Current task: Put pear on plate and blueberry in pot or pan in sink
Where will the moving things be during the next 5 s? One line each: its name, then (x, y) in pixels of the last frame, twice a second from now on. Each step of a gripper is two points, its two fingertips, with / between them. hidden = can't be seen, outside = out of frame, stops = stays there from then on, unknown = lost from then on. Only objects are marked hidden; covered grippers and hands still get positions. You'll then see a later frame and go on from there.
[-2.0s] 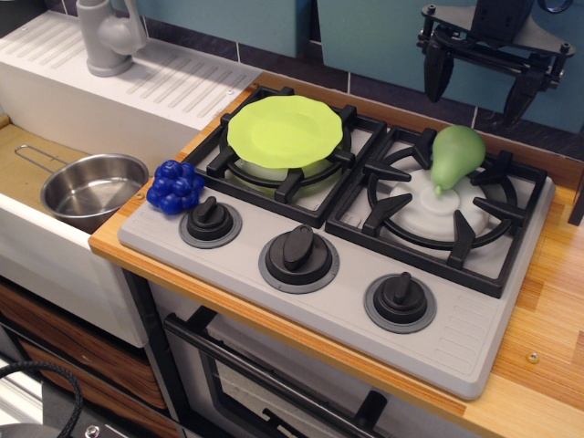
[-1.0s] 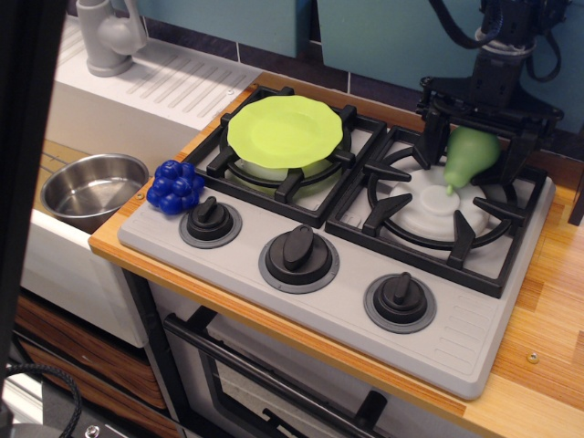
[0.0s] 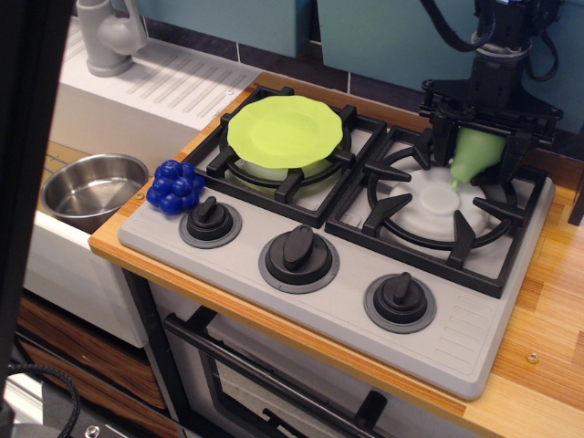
green toy pear: (477, 151) (469, 139) (448, 114) (397, 85) (345, 64) (289, 56) (278, 68) (290, 94) stops
black robot gripper: (441, 165)/(505, 183) (430, 155)/(496, 174) (411, 131)/(477, 149) (367, 99)/(427, 115) (318, 77)/(369, 93) (267, 69)/(312, 85) (256, 79)/(300, 96) (258, 82)/(305, 102) (263, 78)/(313, 96) (260, 70)/(309, 89) (248, 70)/(296, 92)

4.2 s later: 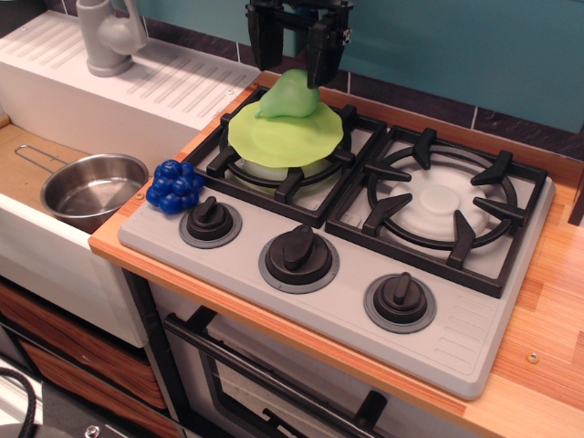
black robot gripper: (267, 69)/(318, 87) (255, 70)/(304, 90) (243, 70)/(291, 93) (231, 70)/(277, 96) (203, 94)/(249, 120) (172, 120)/(219, 145) (157, 134)/(205, 163) (152, 152)/(197, 183) (155, 158)/(200, 188) (142, 165)/(188, 193) (150, 173)/(188, 193)

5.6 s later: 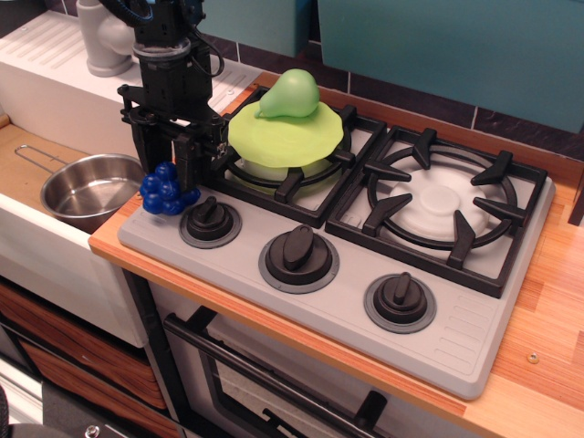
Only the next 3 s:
blue toy blueberry cluster: (168, 190) (136, 172) (105, 154) (73, 137) (100, 165) (112, 180) (108, 179)
black robot gripper: (155, 178)/(189, 193) (126, 160)/(156, 175) (97, 143)/(124, 158) (68, 125)/(91, 140) (66, 123)/(93, 144) (55, 109)/(85, 134) (36, 82)/(69, 107)

